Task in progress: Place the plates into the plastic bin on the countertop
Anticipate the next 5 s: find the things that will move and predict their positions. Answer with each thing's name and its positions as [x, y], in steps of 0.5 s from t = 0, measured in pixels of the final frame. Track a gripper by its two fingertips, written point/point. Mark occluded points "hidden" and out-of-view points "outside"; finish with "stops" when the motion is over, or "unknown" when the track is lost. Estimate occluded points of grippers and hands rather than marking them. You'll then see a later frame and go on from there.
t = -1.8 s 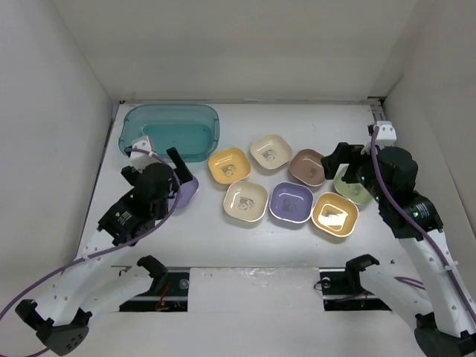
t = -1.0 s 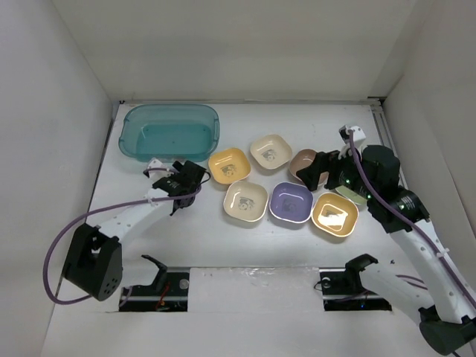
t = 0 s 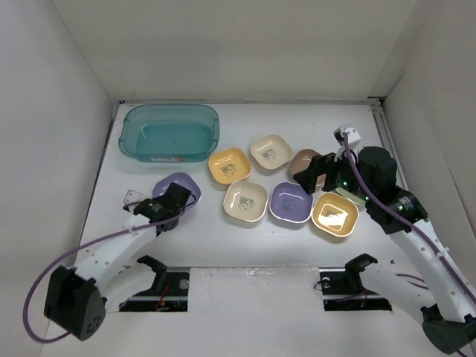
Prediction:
purple square plate: [177, 192] [184, 113] [193, 134] [184, 140] [184, 140] [184, 140] [184, 140] [184, 140] hidden hidden hidden
cream square plate: [245, 202] [245, 202] [245, 202] [245, 202] [245, 202] [240, 213] [206, 156] [179, 132] [180, 135] [184, 140] [184, 140]
robot's left gripper: [167, 215]/[168, 214] [169, 140]/[169, 139] [174, 133]/[178, 129] [192, 146]/[214, 130] [222, 208]/[242, 204] [219, 217]/[220, 216] [181, 165]/[182, 164] [159, 136]/[160, 135] [160, 142]/[178, 123] [205, 178]/[227, 164] [210, 183]/[218, 177]
robot's right gripper: [295, 175]/[317, 166] [292, 175]/[314, 166] [297, 180]/[319, 170] [298, 179]/[322, 171] [300, 179]/[323, 171] [300, 179]/[323, 171] [296, 176]/[319, 168] [287, 181]/[308, 174] stops

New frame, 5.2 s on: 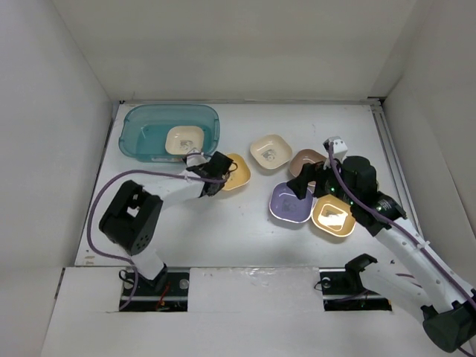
yellow square plate: [229, 172] [214, 150] [194, 116] [183, 139] [184, 139] [184, 139] [184, 139] [184, 139] [184, 139] [184, 139] hidden
cream square plate: [271, 152] [271, 152] [271, 152] [271, 152] [271, 152] [271, 152] [268, 149] [252, 114] [175, 120] [183, 131] [184, 138]
robot's left gripper: [215, 186]/[216, 185] [196, 165]/[197, 165] [176, 125]/[177, 125] [154, 142]/[170, 133] [217, 134]/[242, 126] [243, 165]/[263, 156] [251, 154]/[252, 154] [232, 118]/[233, 118] [156, 128]/[157, 127] [153, 135]/[170, 126] [210, 129]/[236, 124]
robot's right gripper: [288, 183]/[309, 176] [286, 183]/[307, 175] [285, 184]/[305, 177] [284, 186]/[304, 178] [294, 179]/[317, 176] [307, 172]/[331, 172] [309, 174]/[333, 173] [310, 175]/[333, 173] [306, 178]/[329, 174] [307, 178]/[330, 174] [315, 174]/[340, 173]

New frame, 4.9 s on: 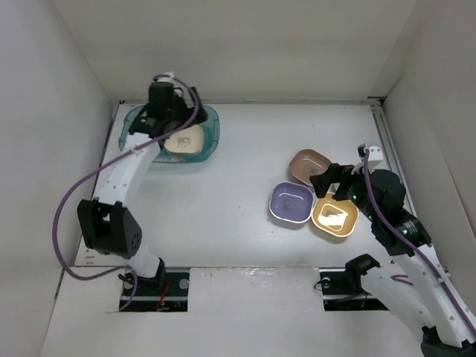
purple square plate: [291, 202] [291, 202] [287, 201] [240, 152] [191, 118] [184, 137] [184, 138] [184, 138] [184, 138] [184, 138] hidden
brown square plate: [310, 167] [310, 167] [310, 167] [310, 167] [310, 167] [310, 167] [310, 167] [305, 164] [275, 144] [202, 121] [184, 132]
robot's left gripper: [182, 123]/[207, 115] [259, 189]/[285, 193] [264, 204]/[270, 204] [221, 166]/[222, 166] [167, 115]/[168, 114] [153, 132]/[176, 123] [251, 125]/[276, 127] [275, 164]/[295, 168] [268, 152]/[269, 153] [166, 107]/[167, 106] [151, 134]/[174, 125]
robot's right gripper: [312, 176]/[337, 174] [328, 168]/[354, 167] [329, 172]/[356, 171] [328, 173]/[354, 171] [315, 175]/[340, 171] [312, 176]/[336, 172] [321, 173]/[346, 172] [338, 172]/[365, 173] [338, 172]/[364, 173] [330, 177]/[356, 176] [327, 178]/[353, 175]

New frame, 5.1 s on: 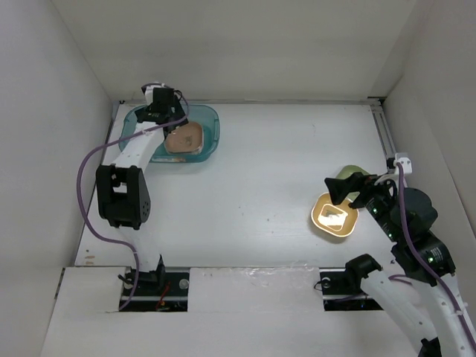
yellow square plate: [335, 214] [335, 215] [338, 218] [344, 221] [344, 221] [311, 208] [194, 101] [175, 113] [181, 132] [184, 137] [184, 137]
robot's left gripper: [156, 131]/[179, 121] [298, 165]/[323, 172] [297, 196]/[319, 204] [293, 195]/[319, 201] [309, 213]/[330, 221] [290, 203]/[291, 204] [174, 110]/[175, 109] [149, 124]/[150, 123] [148, 129]/[170, 119] [152, 108]/[176, 99] [156, 107]/[179, 97]
robot's right gripper: [327, 177]/[352, 175] [350, 173]/[376, 178] [377, 176]/[403, 185] [370, 177]/[397, 185] [367, 178]/[393, 185] [366, 178]/[392, 184] [349, 176]/[374, 180] [342, 177]/[367, 180] [335, 165]/[360, 174] [376, 163]/[394, 184] [362, 183]/[376, 201]

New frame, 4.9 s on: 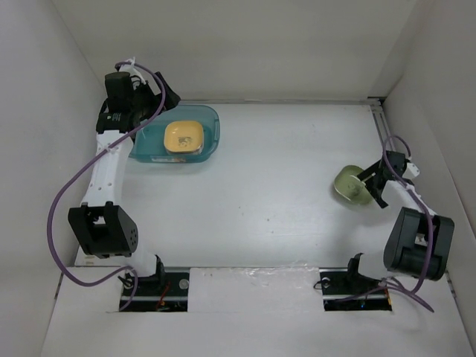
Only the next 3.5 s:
green square plate: [355, 185] [350, 173] [287, 151] [272, 145] [257, 134] [195, 109] [183, 134] [184, 136]
robot's left gripper: [155, 107]/[178, 97] [158, 110]/[180, 100] [243, 141]/[267, 141] [251, 154]/[257, 155] [235, 136]/[236, 136] [175, 116]/[176, 116] [154, 129]/[178, 121] [135, 112]/[166, 101]
robot's right gripper: [365, 181]/[380, 200] [367, 185]/[367, 186] [308, 152]/[308, 152] [293, 142]/[293, 142] [290, 144]/[299, 145] [289, 146]/[300, 147] [280, 147]/[301, 149] [307, 134]/[338, 132]

